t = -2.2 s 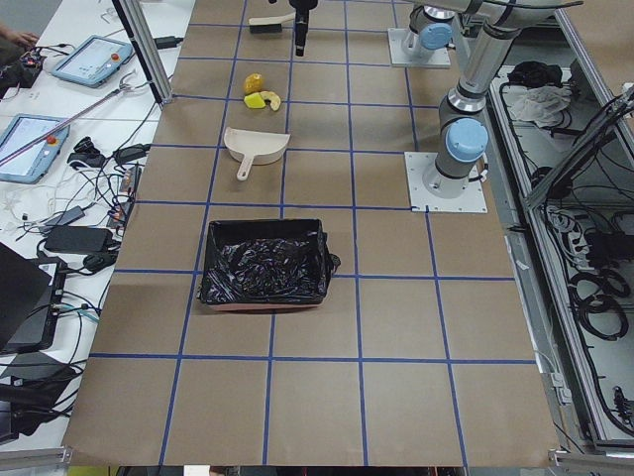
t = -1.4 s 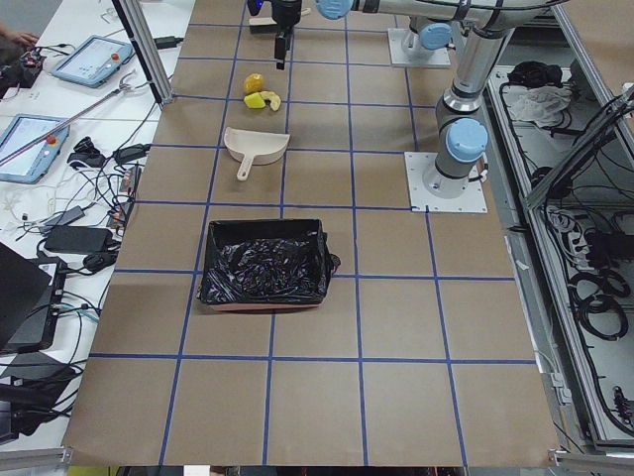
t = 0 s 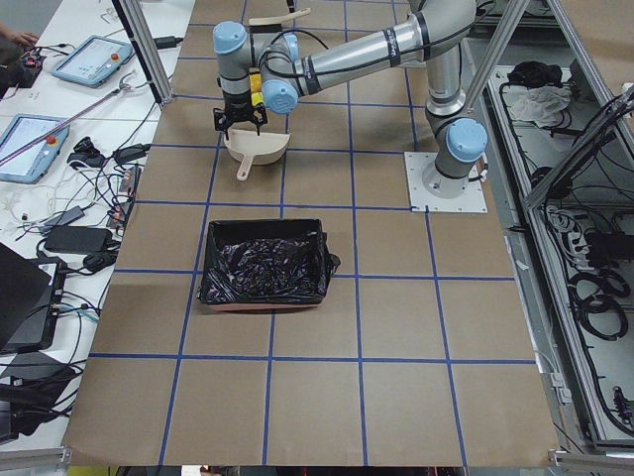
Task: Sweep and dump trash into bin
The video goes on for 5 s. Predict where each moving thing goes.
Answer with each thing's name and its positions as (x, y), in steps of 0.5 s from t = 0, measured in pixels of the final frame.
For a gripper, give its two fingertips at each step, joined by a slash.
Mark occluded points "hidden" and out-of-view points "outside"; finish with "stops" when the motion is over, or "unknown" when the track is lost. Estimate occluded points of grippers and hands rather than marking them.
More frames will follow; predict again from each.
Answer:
hand brush with black bristles: (270, 23) (270, 23) (270, 23) (271, 23) (272, 24) (272, 22) (271, 18) (271, 27) (272, 36) (274, 47) (277, 61)
robot's left gripper: (229, 140)/(257, 136) (229, 148)/(256, 147) (227, 153)/(253, 152) (232, 163)/(257, 163) (237, 160)/(263, 159) (240, 163)/(264, 163) (242, 164)/(266, 163) (248, 165)/(264, 164) (250, 164)/(260, 164) (252, 164)/(254, 164) (252, 164)/(254, 164)
robot's right gripper: (292, 16)/(289, 4) (296, 17)/(292, 5) (304, 23)/(299, 12) (303, 24)/(299, 14) (303, 23)/(301, 19) (301, 19)/(299, 16) (302, 19)/(301, 15) (303, 32)/(303, 27) (305, 44)/(306, 38) (307, 54)/(308, 48) (311, 65)/(311, 59)

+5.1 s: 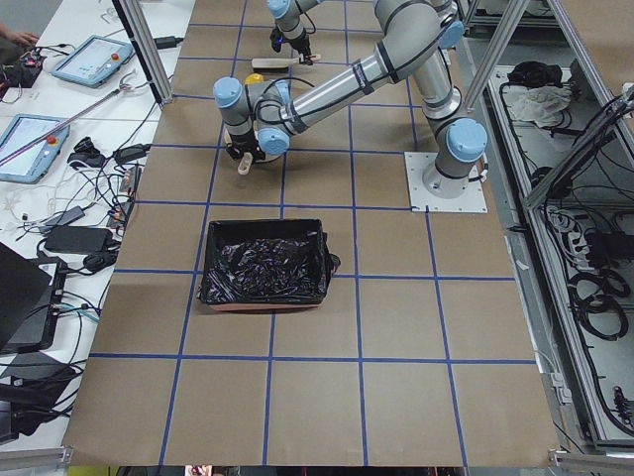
hand brush with black bristles: (277, 64) (276, 68) (275, 72) (274, 75) (272, 76) (271, 78) (273, 81) (274, 85) (276, 89) (276, 92) hidden
robot's right gripper: (311, 68)/(311, 62) (309, 74)/(309, 68) (310, 79)/(310, 73) (308, 80)/(308, 74) (303, 80)/(303, 75) (304, 83)/(304, 77) (306, 87)/(306, 82) (308, 90)/(308, 85) (308, 94)/(309, 89) (308, 97)/(308, 92) (308, 102)/(308, 97)

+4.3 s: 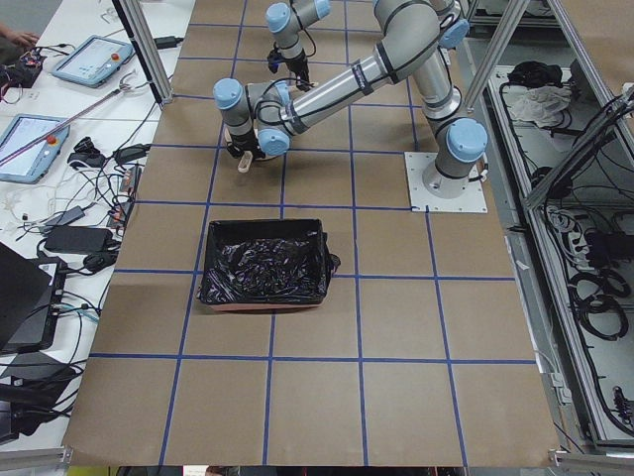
hand brush with black bristles: (276, 92) hidden hidden hidden hidden hidden hidden (290, 132) (282, 119) (273, 102) (263, 85)
robot's right gripper: (308, 96)/(309, 91) (307, 100)/(308, 95) (309, 106)/(309, 100) (310, 113)/(310, 108) (311, 119)/(312, 114) (312, 126)/(313, 121) (314, 130)/(315, 125) (320, 136)/(320, 132) (322, 137)/(322, 133) (310, 121)/(311, 116) (298, 93)/(299, 89)

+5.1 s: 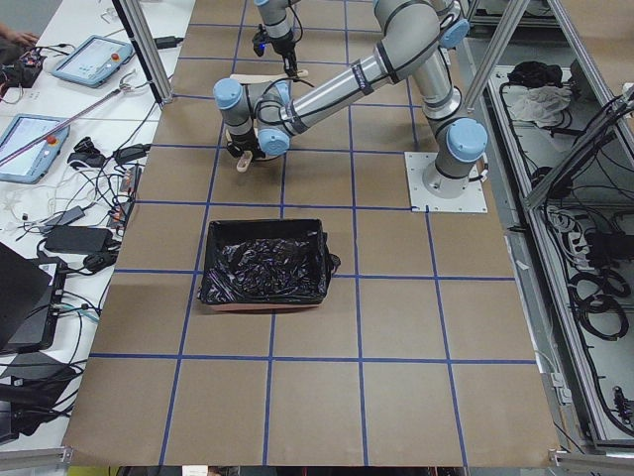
hand brush with black bristles: (261, 81) (248, 64) (237, 68) (239, 74) (244, 79) (249, 84) (252, 91) (256, 96) (260, 101) (263, 105) hidden
robot's right gripper: (297, 85)/(297, 80) (284, 64)/(284, 60) (272, 65)/(271, 60) (267, 70)/(264, 65) (272, 72)/(270, 68) (276, 80)/(274, 75) (281, 87)/(279, 83) (286, 95)/(284, 91) (289, 99)/(287, 95) (291, 104)/(290, 99) (296, 110)/(295, 106)

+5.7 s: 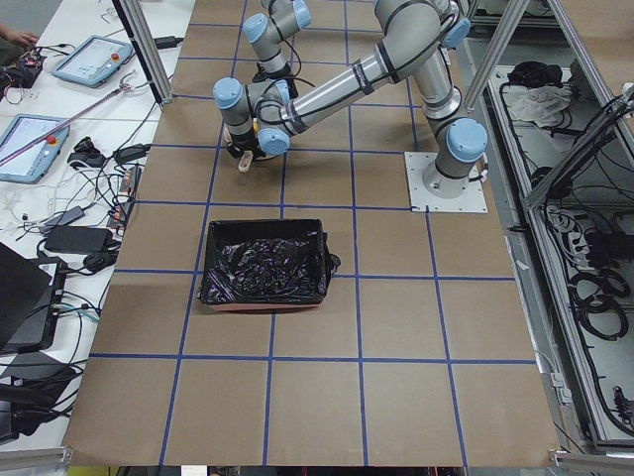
beige dustpan: (256, 142) (256, 142) (256, 142) (256, 142) (255, 141) (253, 139) (251, 137) (246, 135) (241, 133) (237, 132) (236, 141)
hand brush with black bristles: hidden hidden hidden hidden (269, 79) (266, 52) (265, 29) (265, 22) stops
robot's left gripper: (252, 161)/(254, 161) (252, 161)/(254, 161) (252, 161)/(254, 161) (252, 161)/(254, 161) (252, 161)/(254, 161) (251, 158)/(253, 158) (250, 157)/(252, 156) (248, 160)/(250, 159) (245, 155)/(248, 154) (241, 147)/(244, 146) (243, 161)/(246, 160)
robot's right gripper: (301, 119)/(301, 115) (304, 125)/(305, 121) (304, 122)/(304, 118) (302, 105)/(302, 101) (299, 76)/(299, 72) (299, 48)/(300, 44) (295, 27)/(296, 23) (294, 16)/(294, 12) (295, 15)/(295, 11) (297, 17)/(297, 14) (298, 19)/(298, 15)

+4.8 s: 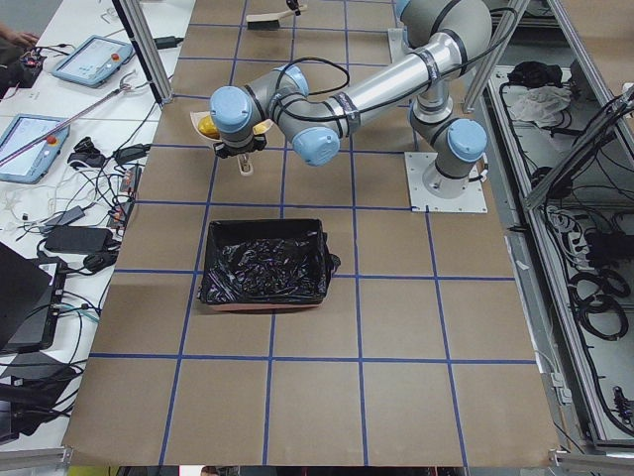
beige dustpan: (234, 131) (240, 166) (247, 201) (253, 235) (268, 255) (279, 269) (279, 273) (280, 277) (279, 278) (273, 272) (267, 267)
orange-yellow toy potato: (211, 127) (219, 162) (227, 198) (235, 233) (251, 249) (266, 257) (278, 252) (291, 247) (300, 243) stops
yellow sponge piece: hidden hidden hidden (259, 245) (272, 260) (282, 271) hidden hidden hidden hidden hidden
pale curved bread piece: (257, 128) hidden hidden hidden hidden hidden hidden hidden (306, 265) hidden hidden
robot's left gripper: (242, 153)/(245, 153) (250, 190)/(253, 189) (264, 229)/(267, 228) (275, 261)/(278, 260) (294, 285)/(297, 284) (297, 290)/(300, 289) (291, 288)/(294, 287) (286, 298)/(290, 298) (282, 299)/(285, 299) (275, 293)/(279, 293) (264, 281)/(268, 281)
robot's right gripper: (298, 18)/(298, 15) (298, 18)/(298, 15) (297, 19)/(297, 16) (297, 21)/(297, 17) (298, 21)/(298, 17) (298, 22)/(298, 18) (298, 22)/(298, 18) (298, 23)/(298, 18) (298, 23)/(297, 16) (294, 18)/(294, 6) outside

